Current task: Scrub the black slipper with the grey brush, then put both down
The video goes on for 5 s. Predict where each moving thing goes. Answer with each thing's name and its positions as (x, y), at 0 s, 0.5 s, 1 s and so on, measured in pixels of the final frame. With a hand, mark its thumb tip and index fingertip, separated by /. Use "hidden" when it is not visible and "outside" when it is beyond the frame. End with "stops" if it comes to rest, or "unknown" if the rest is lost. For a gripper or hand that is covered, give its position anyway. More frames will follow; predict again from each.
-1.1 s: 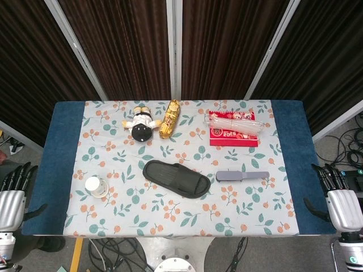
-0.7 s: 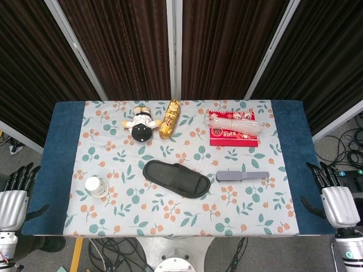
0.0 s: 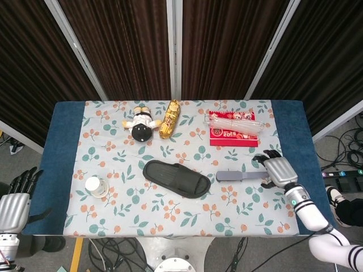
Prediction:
grey brush: (242, 176) (242, 176) (242, 176) (242, 176) (241, 175) (239, 175) (239, 167) (235, 163) (230, 163) (224, 166) (211, 172)
left robot hand: (51, 209)/(43, 170) (52, 209)/(44, 170) (51, 209)/(43, 170) (50, 210)/(41, 171) (49, 210)/(39, 171) (48, 208)/(39, 169) (65, 188)/(65, 158) (120, 184)/(134, 152) (144, 184)/(166, 157) (153, 185)/(174, 161) (154, 185)/(173, 164)
right robot hand: (261, 184)/(252, 159) (257, 184)/(253, 171) (253, 184)/(250, 171) (250, 185)/(247, 172) (247, 185)/(245, 172) (246, 181)/(244, 171) (246, 175)/(243, 164) (244, 170)/(240, 160) (240, 170)/(235, 159) (233, 172)/(229, 162) (222, 176)/(216, 167)

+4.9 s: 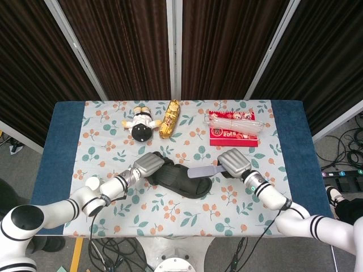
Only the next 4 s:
grey brush: (213, 170) (202, 178) (199, 175) (201, 184) (196, 173) (203, 182) (224, 169) (231, 168) (231, 167)
left robot hand: (154, 185)/(174, 164) (154, 184)/(173, 163) (154, 184)/(172, 163) (154, 184)/(172, 163) (154, 184)/(172, 163) (153, 184)/(171, 163) (152, 181)/(173, 155) (142, 171)/(157, 139) (104, 172)/(109, 135)
right robot hand: (223, 175)/(218, 165) (214, 181)/(208, 173) (212, 176)/(205, 168) (211, 184)/(204, 177) (208, 174)/(201, 167) (213, 182)/(207, 175) (235, 173)/(229, 164) (241, 173)/(236, 163) (250, 176)/(241, 150)

